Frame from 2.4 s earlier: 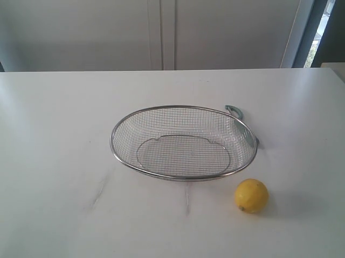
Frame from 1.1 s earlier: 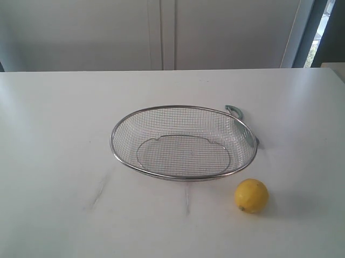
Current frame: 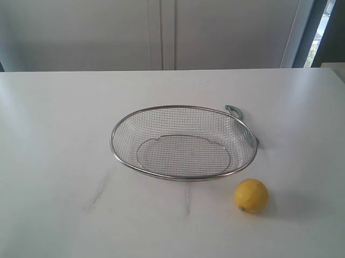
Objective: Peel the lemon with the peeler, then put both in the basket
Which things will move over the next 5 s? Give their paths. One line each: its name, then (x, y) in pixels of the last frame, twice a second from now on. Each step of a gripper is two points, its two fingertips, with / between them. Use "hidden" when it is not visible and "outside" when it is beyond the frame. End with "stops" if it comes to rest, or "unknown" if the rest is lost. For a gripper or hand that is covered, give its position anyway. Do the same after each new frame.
robot's right gripper: outside (326, 93)/(326, 93) (310, 84)/(310, 84) (306, 63)/(306, 63) (286, 75)/(286, 75) (287, 104)/(287, 104) (288, 100)/(288, 100) (282, 102)/(282, 102) (276, 110)/(276, 110) (273, 115)/(273, 115) (263, 114)/(277, 113)

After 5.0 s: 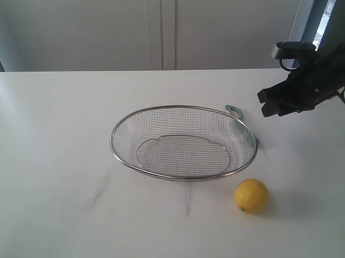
oval wire mesh basket: (184, 143) (184, 143) (184, 143) (184, 143) (184, 143) (184, 143) (183, 143) (183, 143) (179, 144) (177, 145) (176, 145)
robot's right gripper: (263, 114)/(277, 113) (259, 126)/(274, 124) (253, 121)/(268, 117) (248, 127)/(263, 123) (248, 130)/(262, 125) (243, 128)/(258, 123) (243, 130)/(258, 125) (244, 129)/(258, 124) (237, 130)/(251, 125) (237, 130)/(251, 124) (237, 137)/(251, 132)

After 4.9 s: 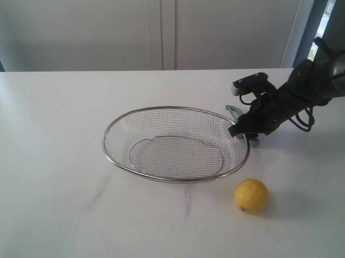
teal peeler: (243, 126) (243, 126) (251, 124) (271, 105) (304, 106) hidden hidden hidden hidden hidden hidden
robot's right gripper: (237, 136)/(251, 130) (238, 138)/(250, 133) (249, 134)/(259, 131) (259, 102)/(271, 98) (304, 128)/(321, 123) outside outside outside outside outside outside

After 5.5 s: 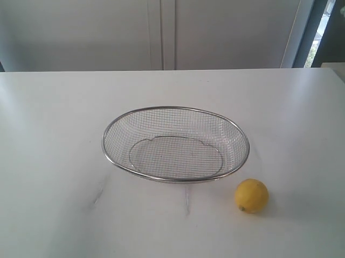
robot's left gripper: outside outside (94, 178)/(95, 180) (191, 186)/(192, 188) (212, 186)/(213, 187) (222, 173)/(223, 174) (242, 170)/(278, 213) (251, 175)/(296, 214) (238, 175)/(282, 210) (237, 182)/(279, 217) (238, 186)/(277, 220)

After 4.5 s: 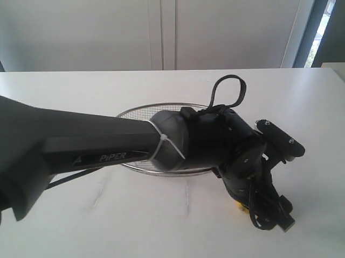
yellow lemon: (251, 196) (251, 196) (243, 181) (219, 164) (136, 140) (95, 123) (98, 92) (117, 101) (113, 101) (111, 101) (109, 101)
teal peeler: hidden hidden hidden hidden hidden (234, 151) (203, 142) (170, 152) (158, 146) (153, 144) (151, 139)
robot's left gripper: (237, 182)/(279, 217) (238, 186)/(277, 220) (241, 189)/(270, 214) (222, 143)/(252, 173) (120, 114)/(144, 156) (81, 97)/(107, 143) (94, 78)/(124, 110) (108, 84)/(136, 117) (107, 85)/(135, 117) (102, 85)/(131, 117) (98, 85)/(126, 116)
robot's right gripper: outside outside outside outside (327, 146)/outside (238, 174)/(248, 169) (203, 160)/(212, 157) (170, 171)/(180, 169) (154, 160)/(165, 162) (150, 160)/(160, 162) (145, 157)/(156, 159)

